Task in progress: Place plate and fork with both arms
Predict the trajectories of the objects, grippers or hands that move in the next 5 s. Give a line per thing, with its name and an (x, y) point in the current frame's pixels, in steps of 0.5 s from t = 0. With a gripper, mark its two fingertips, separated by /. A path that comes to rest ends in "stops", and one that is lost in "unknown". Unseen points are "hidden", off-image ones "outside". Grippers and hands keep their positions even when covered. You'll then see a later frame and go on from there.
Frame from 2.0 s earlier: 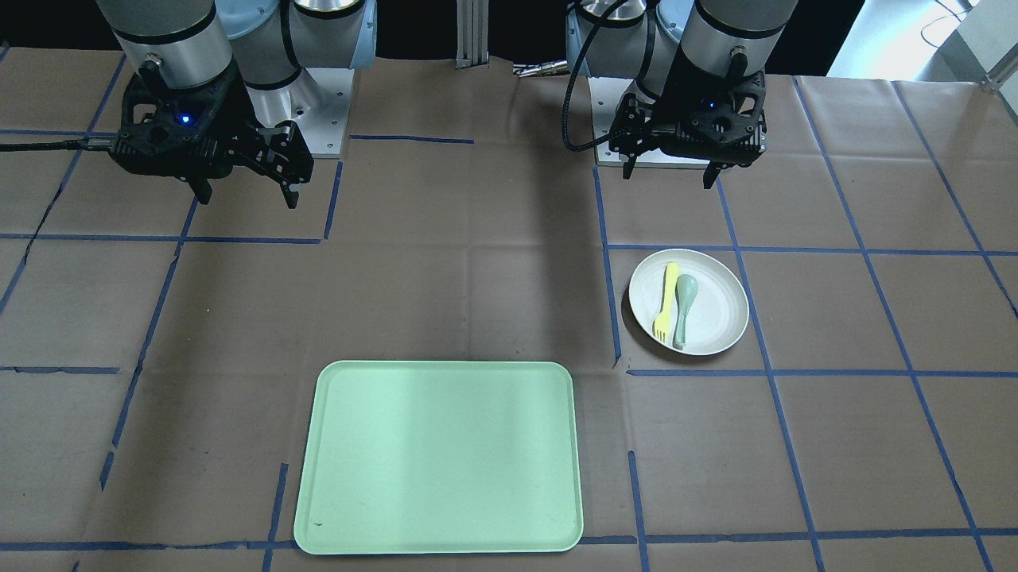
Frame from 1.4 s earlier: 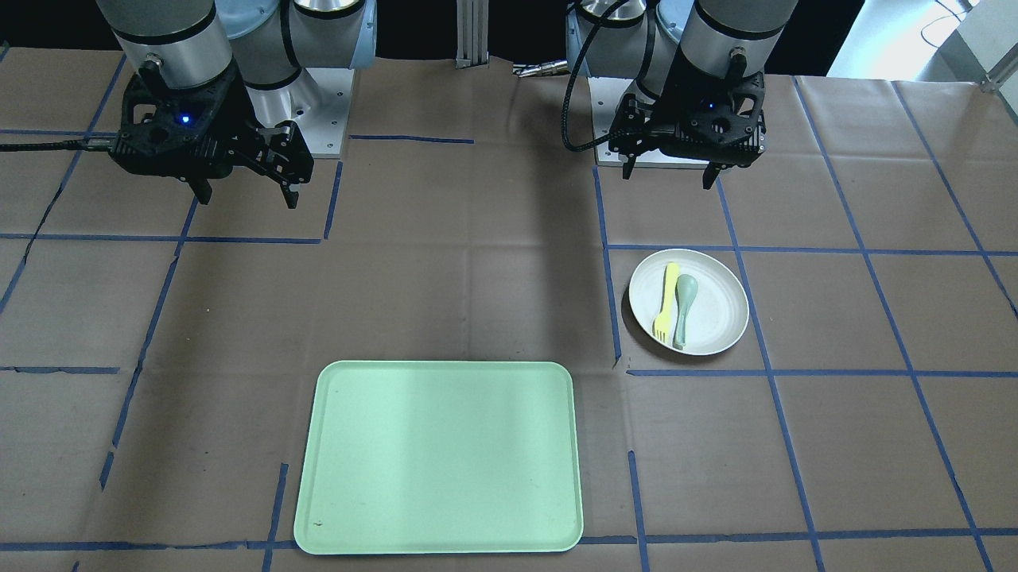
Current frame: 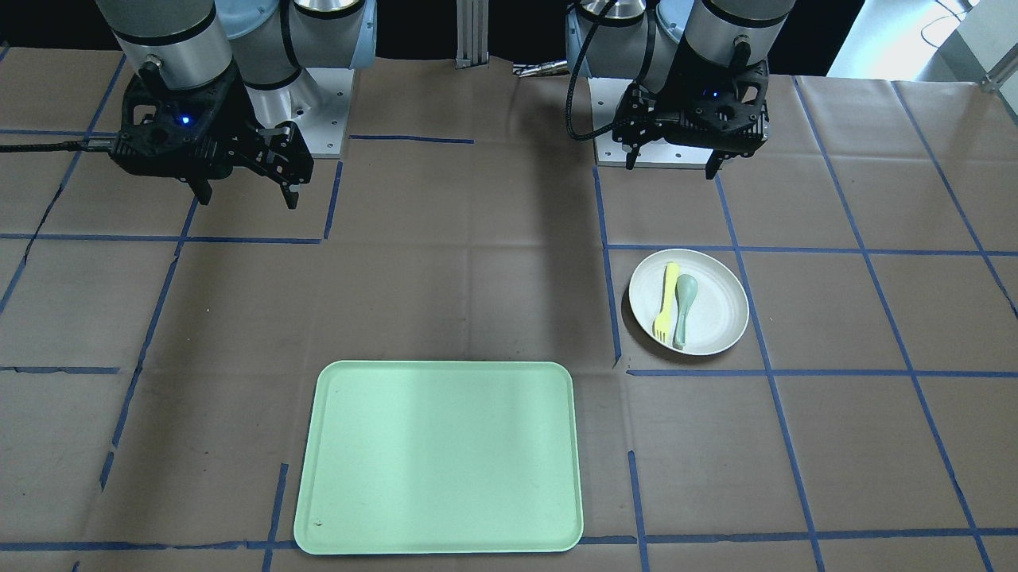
white round plate: (689, 302) (689, 302) (689, 302) (689, 302) (689, 302) (689, 302) (687, 302) (679, 305) (664, 311) (649, 318) (608, 354)
yellow plastic fork: (666, 302) (666, 302) (666, 302) (666, 302) (666, 302) (666, 302) (666, 302) (660, 307) (647, 318) (635, 329) (594, 367)
grey-green spoon: (684, 308) (684, 308) (684, 308) (684, 308) (684, 308) (684, 308) (683, 308) (676, 311) (661, 319) (646, 326) (605, 362)
robot's left gripper: (707, 177)/(636, 169) (746, 200)/(680, 190) (750, 252)/(694, 241) (765, 293)/(716, 280) (772, 316)/(728, 302) (761, 321)/(722, 307) (747, 321)/(728, 314) (741, 318)/(739, 318) (739, 318)/(738, 318) (718, 324)/(716, 323) (670, 351)/(669, 351)

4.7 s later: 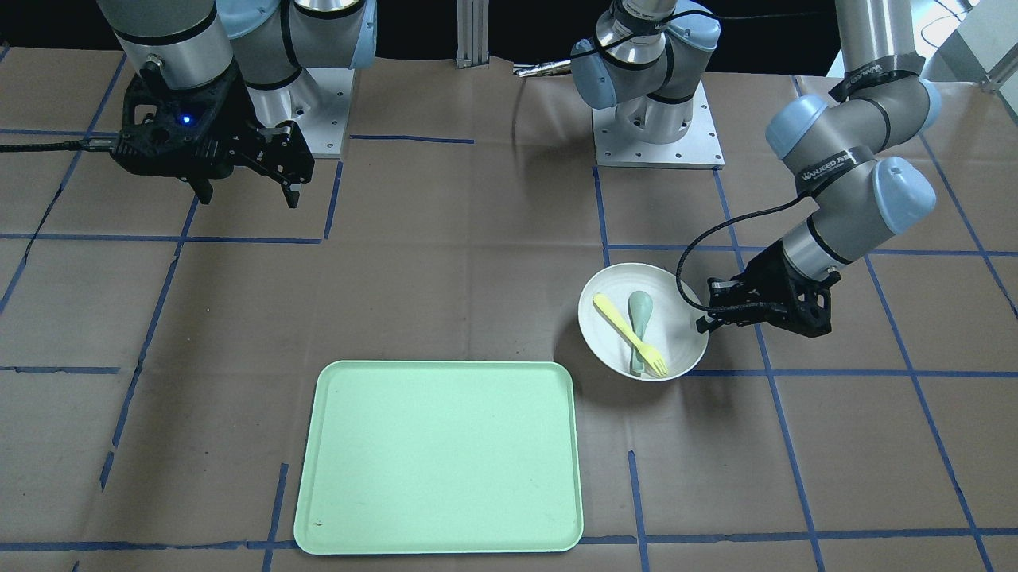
white round plate: (643, 321) (581, 378) (522, 424) (466, 441) (443, 450) stops
yellow plastic fork: (630, 334) (568, 391) (507, 436) (452, 451) (429, 460) (431, 463) stops
grey-green spoon: (639, 329) (579, 386) (520, 432) (465, 449) (442, 458) (445, 460) stops
robot's left gripper: (697, 330)/(696, 330) (647, 382)/(645, 381) (561, 456)/(559, 455) (513, 464)/(510, 464) (512, 464)/(509, 463) (516, 470)/(514, 469) (520, 470)/(513, 468) (555, 451)/(511, 437) (642, 316)/(572, 299) (695, 181)/(625, 170) (719, 179)/(649, 171)
robot's right gripper: (293, 203)/(213, 199) (292, 203)/(213, 198) (293, 203)/(213, 199) (293, 203)/(213, 199) (293, 203)/(213, 199) (293, 203)/(213, 199) (293, 203)/(213, 199) (293, 203)/(213, 199) (292, 205)/(212, 200) (292, 216)/(211, 212) (312, 278)/(228, 276)

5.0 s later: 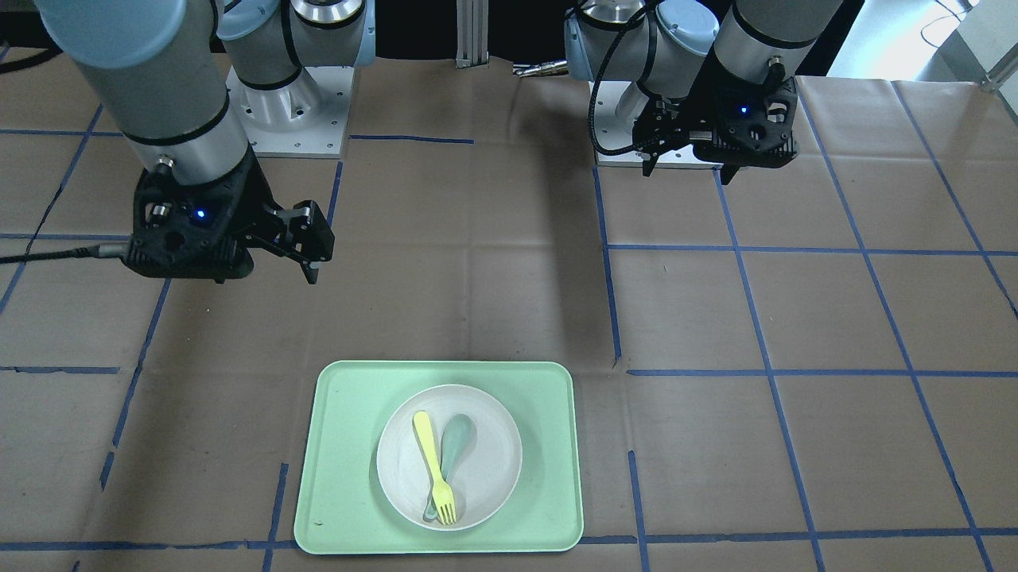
robot's left gripper: (719, 179)/(649, 171) (720, 186)/(647, 176) (700, 190)/(628, 177) stops
robot's right gripper: (312, 278)/(228, 276) (385, 370)/(301, 375) (429, 415)/(351, 418) (436, 427)/(363, 430) (436, 449)/(371, 452) (427, 455)/(387, 457) (426, 455)/(397, 457) (435, 456)/(406, 457) stops

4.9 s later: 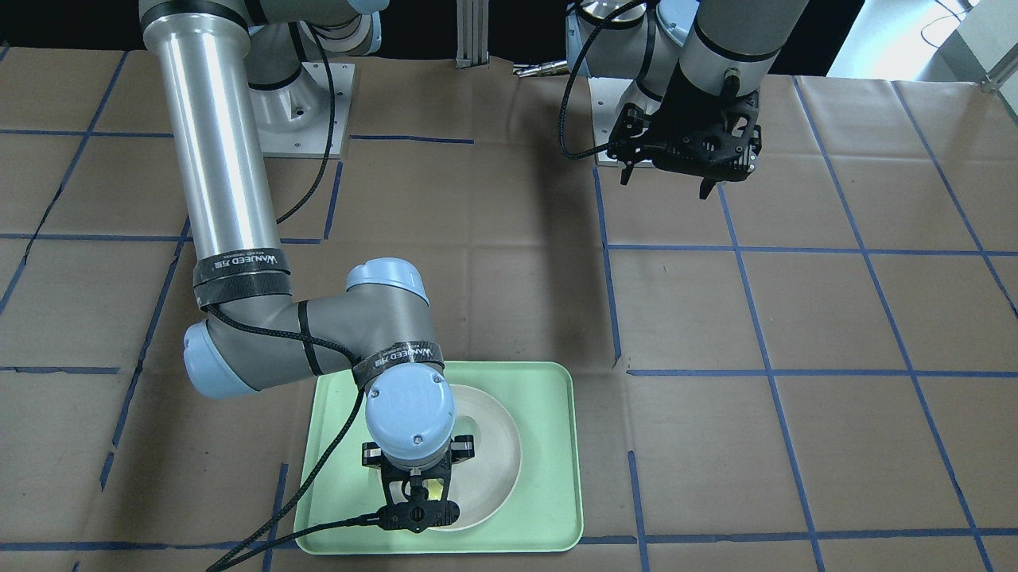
yellow plastic fork: (434, 467) hidden hidden hidden hidden hidden hidden hidden (324, 469) stops
robot's right gripper: (433, 462)/(407, 463) (429, 463)/(411, 464) (422, 464)/(416, 464) (422, 467)/(417, 468) (422, 459)/(416, 460) (389, 452)/(383, 452) (332, 455)/(326, 455) (331, 465)/(324, 465) (334, 467)/(328, 467) (345, 467)/(310, 467) (351, 464)/(284, 464)

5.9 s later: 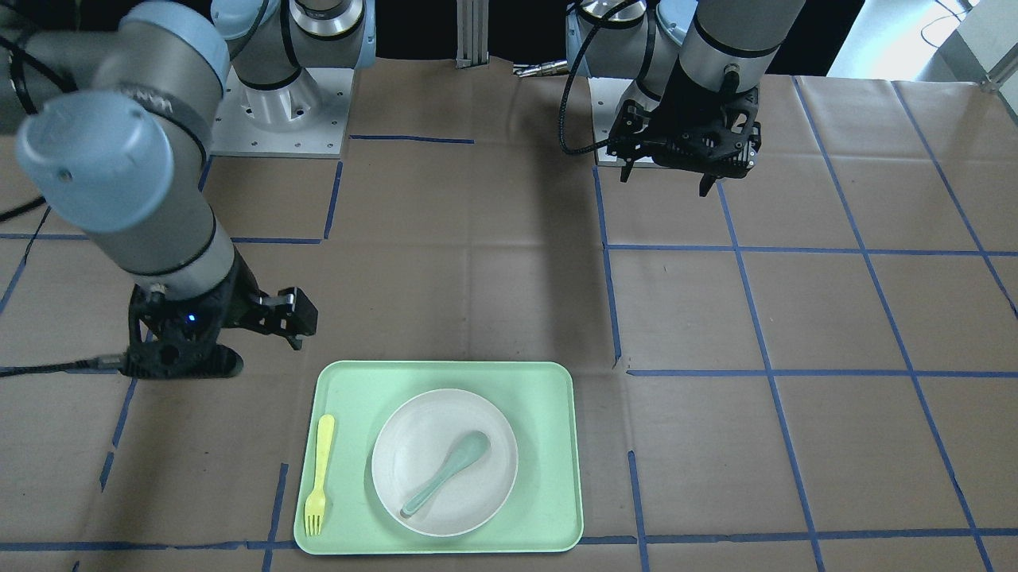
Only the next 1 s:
robot's right gripper: (298, 342)/(217, 343) (287, 229)/(205, 228) (290, 200)/(209, 198)

